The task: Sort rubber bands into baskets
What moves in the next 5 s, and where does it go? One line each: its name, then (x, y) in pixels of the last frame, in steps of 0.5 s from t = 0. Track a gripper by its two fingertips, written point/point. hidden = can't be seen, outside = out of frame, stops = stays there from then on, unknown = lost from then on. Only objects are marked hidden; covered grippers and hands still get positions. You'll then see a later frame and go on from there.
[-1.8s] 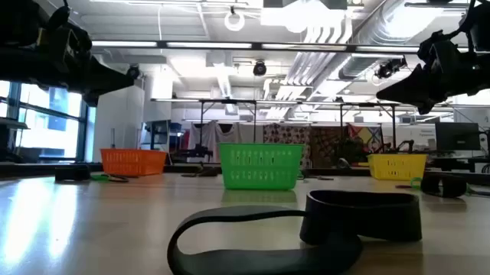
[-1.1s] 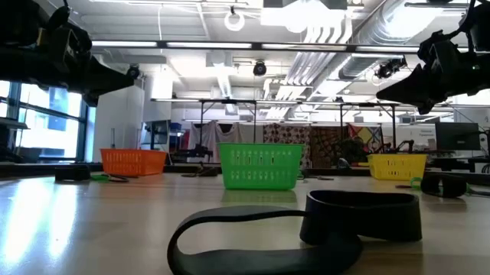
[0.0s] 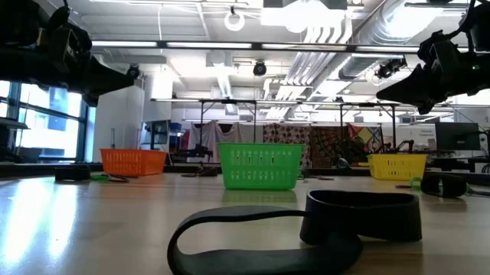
robot's left gripper: (135, 84)/(135, 84) (135, 84)/(135, 84) (135, 83)/(135, 83) (135, 83)/(135, 83) (135, 83)/(135, 83) (135, 83)/(135, 83) (135, 83)/(135, 83) (136, 72)/(136, 72) (136, 68)/(136, 68) (136, 77)/(136, 77) (136, 86)/(136, 86)
robot's right gripper: (377, 98)/(377, 98) (377, 98)/(377, 98) (377, 98)/(377, 98) (377, 97)/(377, 97) (377, 98)/(377, 98) (378, 95)/(378, 95) (380, 97)/(380, 98) (383, 87)/(383, 87) (387, 85)/(387, 85) (411, 80)/(414, 85) (444, 106)/(467, 114)

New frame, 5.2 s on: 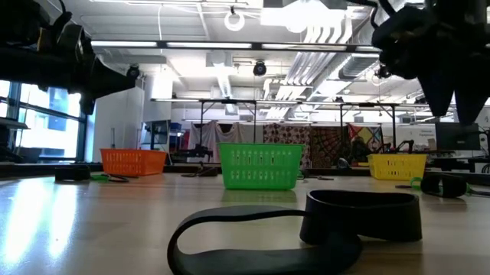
wide black rubber band: (443, 186) (444, 186) (443, 182) (429, 159) (358, 104) (281, 95) (236, 73) (189, 50) (175, 57) (163, 66) (150, 72)
robot's left gripper: (136, 86)/(136, 86) (136, 86)/(136, 86) (136, 86)/(136, 86) (136, 86)/(136, 86) (136, 86)/(136, 86) (136, 86)/(136, 86) (136, 86)/(136, 86) (136, 75)/(136, 75) (119, 85)/(119, 85) (117, 94)/(117, 94) (121, 84)/(123, 80)
robot's right gripper: (439, 123)/(465, 129) (426, 182)/(454, 183) (439, 197)/(449, 197) (434, 165)/(434, 165) (359, 108)/(359, 108) (274, 104)/(274, 105) (231, 79)/(231, 79) (180, 49)/(180, 49) (167, 66)/(167, 66) (156, 72)/(156, 72) (147, 75)/(147, 75)

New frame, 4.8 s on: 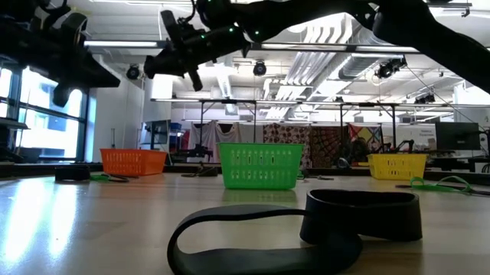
wide black rubber band: (152, 66) (148, 79) (144, 78) (142, 80) (144, 81) (144, 82) (144, 82) (141, 75) (138, 90) (136, 121) (136, 136)
robot's left gripper: (120, 86)/(121, 84) (121, 84)/(125, 74) (134, 87)/(138, 75) (137, 82)/(140, 70) (132, 83)/(136, 70) (141, 83)/(146, 71) (144, 84)/(145, 81) (147, 72)/(147, 72) (132, 98)/(132, 98) (138, 121)/(138, 121) (137, 140)/(137, 140)
robot's right gripper: (147, 68)/(147, 68) (144, 82)/(144, 82) (137, 82)/(137, 82) (138, 83)/(138, 83) (140, 84)/(140, 84) (140, 84)/(140, 84) (140, 85)/(140, 85) (142, 89)/(149, 96) (147, 95)/(156, 103) (168, 97)/(168, 97) (177, 100)/(177, 100)

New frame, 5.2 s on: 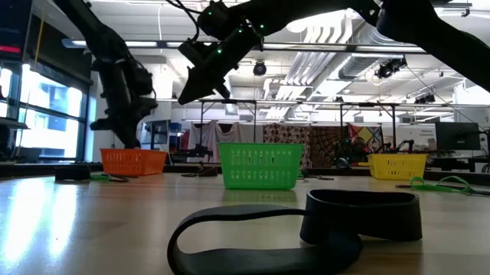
robot's left gripper: (132, 149)/(132, 149) (130, 158)/(131, 158) (128, 157)/(134, 154) (135, 133)/(138, 131) (148, 87)/(148, 87) (155, 59)/(155, 59) (162, 42)/(162, 42) (165, 36)/(165, 36) (167, 32)/(167, 32) stops
robot's right gripper: (180, 102)/(180, 102) (182, 103)/(182, 103) (183, 103)/(183, 103) (180, 100)/(180, 100) (175, 93)/(175, 93) (168, 86)/(168, 86) (159, 100)/(159, 100) (165, 99)/(165, 99) (164, 102)/(164, 102) (218, 82)/(218, 82) (295, 36)/(295, 36)

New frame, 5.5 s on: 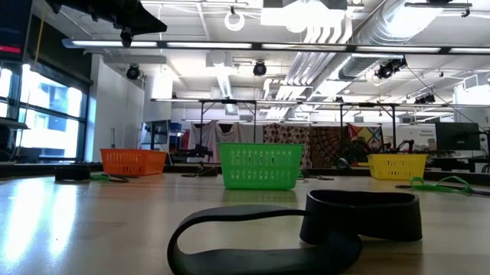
wide black rubber band: (361, 217) (361, 217) (361, 217) (361, 217) (364, 216) (358, 190) (303, 89) (229, 83) (207, 70) (207, 66) (207, 65)
robot's left gripper: (167, 30)/(167, 30) (168, 29)/(168, 29) (176, 38)/(176, 38) (181, 37)/(181, 37) (181, 18)/(181, 18) (179, 7)/(179, 7) (187, 5)/(187, 5) (190, 30)/(190, 30) (195, 43)/(196, 40) (198, 62)/(201, 50) (205, 60)/(207, 51)
robot's right gripper: outside (483, 64)/(483, 64) (435, 88)/(399, 102) (423, 171)/(363, 168) (408, 222)/(371, 210) (388, 210)/(387, 209) (308, 91)/(308, 91) (228, 83)/(228, 83) (218, 79)/(218, 79) (214, 70)/(214, 70) (213, 68)/(213, 68)

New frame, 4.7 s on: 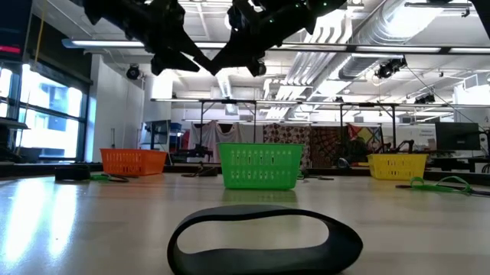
wide black rubber band: (207, 64) (207, 65) (207, 65) (206, 65) (206, 64) (206, 64) (195, 55) (176, 66) (156, 100) (143, 131) hidden
robot's left gripper: (200, 70)/(203, 59) (209, 51)/(210, 48) (207, 50)/(207, 49) (200, 60)/(201, 51) (202, 58)/(203, 53) (205, 53)/(205, 52) (191, 42)/(191, 42) (179, 51)/(179, 51) (150, 98)/(150, 98) (145, 123)/(147, 123) (141, 125)/(147, 125)

